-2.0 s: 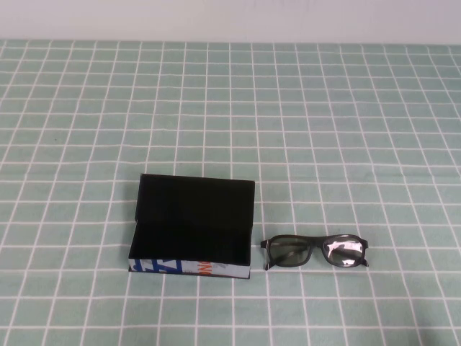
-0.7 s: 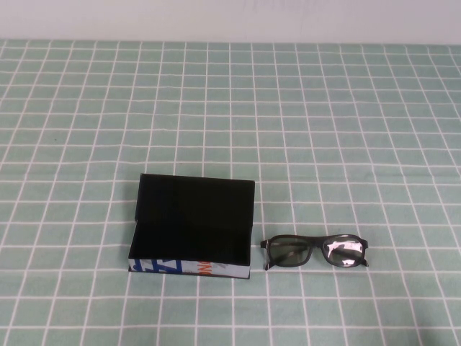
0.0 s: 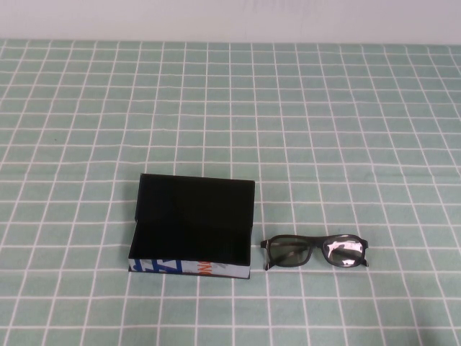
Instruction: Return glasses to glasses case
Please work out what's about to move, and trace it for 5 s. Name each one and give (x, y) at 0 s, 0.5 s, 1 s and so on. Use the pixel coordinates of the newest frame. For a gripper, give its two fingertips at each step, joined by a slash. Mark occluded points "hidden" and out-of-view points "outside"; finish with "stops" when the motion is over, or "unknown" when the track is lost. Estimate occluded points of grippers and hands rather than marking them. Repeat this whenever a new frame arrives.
robot's left gripper: outside outside outside outside outside outside (5, 183)/(5, 183) (25, 217)/(25, 217) (26, 219)/(26, 219) stops
robot's right gripper: outside outside outside outside outside outside (383, 177)/(383, 177) (332, 227)/(332, 222) (321, 238)/(324, 222) (318, 237)/(320, 221) (310, 252)/(311, 236)

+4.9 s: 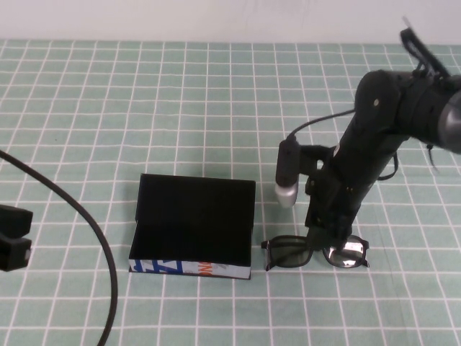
black sunglasses: (315, 251) (318, 253) (303, 204) (265, 214) (228, 224) (197, 236) (194, 251) (195, 255) stops
robot's left gripper: (26, 222)/(26, 222) (26, 223)/(26, 223) (26, 224)/(26, 224) (26, 218)/(26, 218) (26, 216)/(26, 216) (26, 216)/(26, 216) (25, 216)/(25, 216) (75, 253)/(75, 253) (148, 269)/(148, 269) (147, 269)/(147, 269) (155, 283)/(155, 283)
robot's right gripper: (311, 245)/(312, 229) (312, 256)/(312, 251) (296, 204)/(296, 200) (238, 204)/(238, 200) (193, 224)/(193, 220) (192, 230)/(193, 225) (192, 234)/(193, 222) (190, 165)/(190, 165) (232, 122)/(232, 122) (221, 155)/(221, 155) (217, 163)/(217, 163)

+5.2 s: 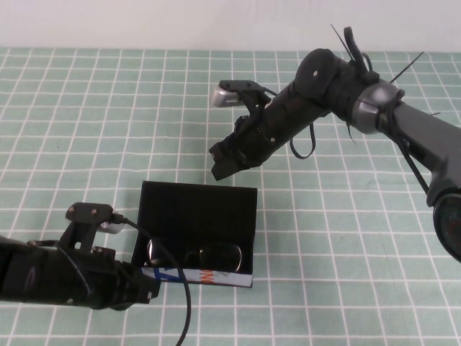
black glasses case: (195, 234) (195, 235) (194, 232) (193, 227) (193, 229) (194, 233) (193, 236) (192, 244) (190, 254) stops
robot's left gripper: (156, 282)/(156, 282) (156, 279)/(156, 279) (155, 279)/(155, 279) (155, 279)/(155, 279) (155, 279)/(155, 279) (155, 279)/(155, 279) (155, 279)/(155, 279) (155, 279)/(155, 279) (173, 267)/(173, 267) (168, 182)/(168, 182) (49, 203)/(49, 203)
robot's right gripper: (216, 167)/(216, 167) (200, 176)/(200, 176) (192, 174)/(192, 174) (200, 201)/(200, 201) (191, 159)/(191, 159) (205, 184)/(205, 184) (190, 190)/(190, 190) (192, 228)/(192, 228) (201, 214)/(201, 214) (218, 43)/(218, 43) (280, 14)/(280, 14)

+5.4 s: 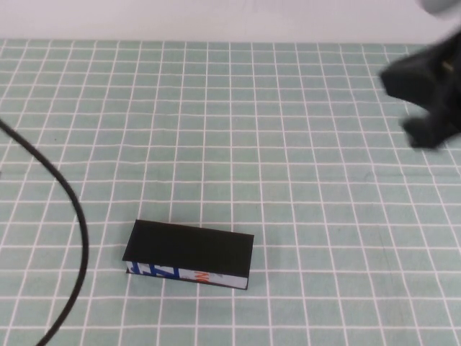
robot's left gripper: outside (3, 135)/(3, 135) (10, 133)/(10, 133) (8, 130)/(8, 130) (8, 130)/(8, 130) outside outside outside stops
robot's right gripper: (395, 80)/(395, 80) outside outside outside outside outside outside outside outside outside outside

